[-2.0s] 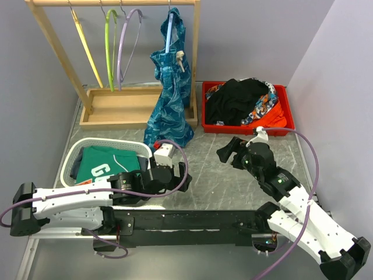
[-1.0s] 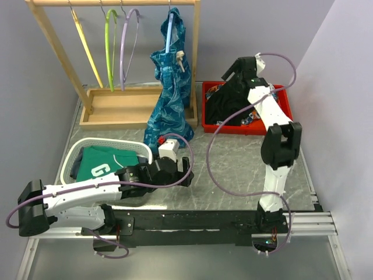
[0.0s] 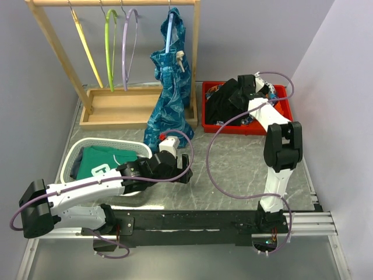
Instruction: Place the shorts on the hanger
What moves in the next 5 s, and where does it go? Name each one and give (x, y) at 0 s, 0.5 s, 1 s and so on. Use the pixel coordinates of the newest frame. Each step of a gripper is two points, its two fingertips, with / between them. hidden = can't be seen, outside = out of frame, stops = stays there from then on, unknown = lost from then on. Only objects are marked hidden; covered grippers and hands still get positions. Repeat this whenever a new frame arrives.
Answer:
black shorts: (231, 101) (231, 98) (237, 97) (229, 132) (225, 155) (224, 162) (223, 162) (216, 161) (208, 163) (200, 173) (200, 173)
robot's left gripper: (173, 170)/(191, 173) (173, 164)/(192, 167) (179, 152)/(198, 156) (185, 144)/(202, 150) (187, 164)/(206, 164) (209, 167)/(228, 165) (209, 169)/(209, 169) (179, 155)/(179, 155) (176, 157)/(176, 157) (162, 177)/(169, 176) (159, 166)/(174, 165)
robot's right gripper: (233, 101)/(233, 101) (246, 73)/(246, 73) (258, 54)/(258, 54) (254, 74)/(254, 74) (215, 138)/(215, 138) (220, 128)/(220, 128) (230, 127)/(230, 127) (246, 133)/(246, 133) (237, 136)/(237, 136) (219, 152)/(233, 154) (202, 157)/(215, 157)

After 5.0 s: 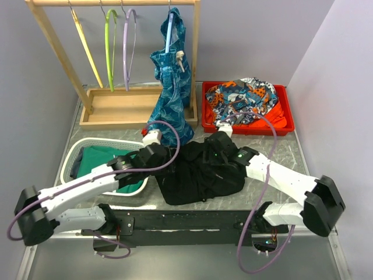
black shorts: (200, 173) (200, 173) (199, 173) (197, 172) (196, 170) (196, 169) (198, 163) (201, 150) (198, 165) (196, 173) (196, 173)
robot's left gripper: (159, 166)/(174, 165) (161, 157)/(177, 157) (164, 155)/(165, 155) (165, 147)/(165, 147) (167, 146)/(167, 146) (165, 145)/(165, 145) (160, 143)/(160, 143) (159, 127)/(159, 127) (158, 167)/(161, 167) (151, 139)/(164, 138) (114, 63)/(132, 57)
robot's right gripper: (203, 157)/(216, 157) (211, 165)/(211, 165) (221, 165)/(221, 165) (205, 157)/(213, 157) (199, 153)/(211, 154) (198, 146)/(206, 148) (234, 127)/(234, 127) (249, 116)/(249, 116) (231, 170)/(231, 170) (222, 162)/(234, 165) (220, 162)/(234, 165)

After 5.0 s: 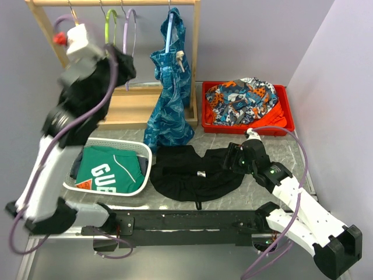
purple hanger: (129, 44) (129, 44) (130, 44) (130, 44) (128, 41) (126, 46) (125, 57) (115, 69) (145, 98) (169, 142) (172, 167)
robot's left gripper: (114, 63)/(132, 57) (121, 56)/(136, 53) (122, 61)/(136, 58) (127, 66)/(134, 64) (128, 62)/(131, 61) (125, 61)/(128, 61) (123, 78)/(125, 78) (111, 103)/(113, 103) (120, 133)/(122, 134) (148, 167)/(149, 168) (149, 183)/(151, 184)

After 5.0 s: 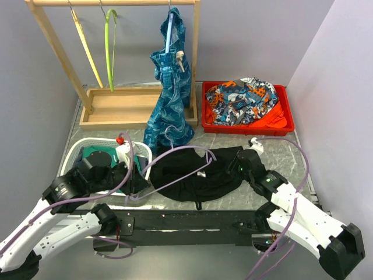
black shorts: (196, 173) (196, 173) (201, 174) (204, 173) (204, 171) (205, 171) (206, 173) (205, 173) (205, 173) (206, 173) (208, 170)
purple hanger: (173, 168) (176, 173) (188, 172) (194, 170) (198, 164) (202, 165) (207, 166) (211, 168) (217, 173) (217, 181) (217, 184)
robot's left gripper: (149, 184)/(151, 184) (154, 188)/(155, 189) (168, 186)/(170, 187) (177, 181)/(179, 183) (182, 181)/(184, 182) (187, 183)/(188, 184) (189, 184)/(191, 185) (191, 185)/(193, 187) (196, 186)/(199, 191) (182, 175)/(199, 185) (182, 184)/(200, 193)
robot's right gripper: (225, 166)/(230, 168) (226, 163)/(226, 163) (222, 151)/(222, 151) (225, 147)/(225, 147) (228, 143)/(228, 143) (223, 141)/(231, 143) (236, 133)/(246, 142) (232, 148)/(240, 159) (231, 155)/(232, 156) (233, 156)/(235, 158) (236, 153)/(237, 155)

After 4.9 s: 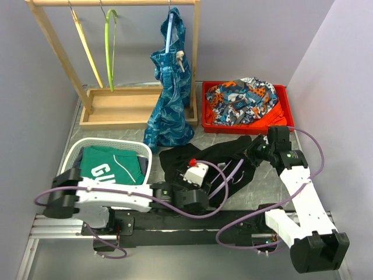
black shorts: (208, 170) (210, 169) (214, 166) (218, 163) (220, 162) (222, 164) (225, 165) (230, 165) (230, 165) (228, 165) (226, 165)
purple hanger: (217, 184) (217, 185) (219, 175) (221, 164) (224, 158) (228, 158) (232, 158) (232, 151) (229, 151) stops
robot's left gripper: (184, 184)/(202, 193) (184, 179)/(196, 184) (185, 181)/(185, 181) (186, 180)/(186, 180) (189, 184)/(189, 184) (186, 183)/(186, 183) (190, 185)/(190, 185) (201, 178)/(203, 179) (193, 165)/(203, 168) (176, 173)/(191, 183) (189, 168)/(203, 182)
robot's right gripper: (236, 153)/(237, 155) (237, 153)/(238, 154) (237, 141)/(238, 143) (245, 128)/(246, 129) (252, 128)/(253, 130) (257, 130)/(258, 132) (265, 131)/(266, 133) (259, 127)/(260, 129) (249, 132)/(250, 134) (248, 126)/(248, 128) (245, 128)/(246, 130)

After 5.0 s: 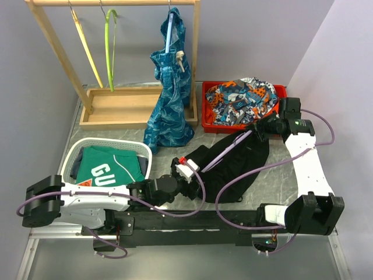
black shorts: (226, 165) (224, 165) (223, 164) (212, 161) (189, 152) (156, 150) (131, 151) (119, 149) (131, 139) (145, 134) (147, 127)
purple hanger: (227, 152) (226, 151) (224, 149) (205, 144) (174, 128) (124, 117) (99, 117) (91, 110) (112, 99) (137, 92) (132, 85)
robot's left gripper: (190, 168)/(203, 182) (199, 170)/(203, 176) (201, 169)/(203, 171) (188, 167)/(191, 169) (152, 155)/(154, 157) (101, 152)/(102, 155) (81, 154)/(82, 156) (74, 147)/(76, 148) (108, 129)/(111, 130) (134, 115)/(138, 116) (131, 101)/(134, 101)
robot's right gripper: (245, 128)/(245, 130) (243, 127)/(243, 128) (240, 125)/(241, 127) (246, 105)/(256, 121) (250, 91)/(262, 104) (195, 105)/(209, 110) (153, 129)/(168, 129) (133, 124)/(152, 124) (143, 123)/(162, 125) (158, 128)/(176, 132) (168, 123)/(185, 130)

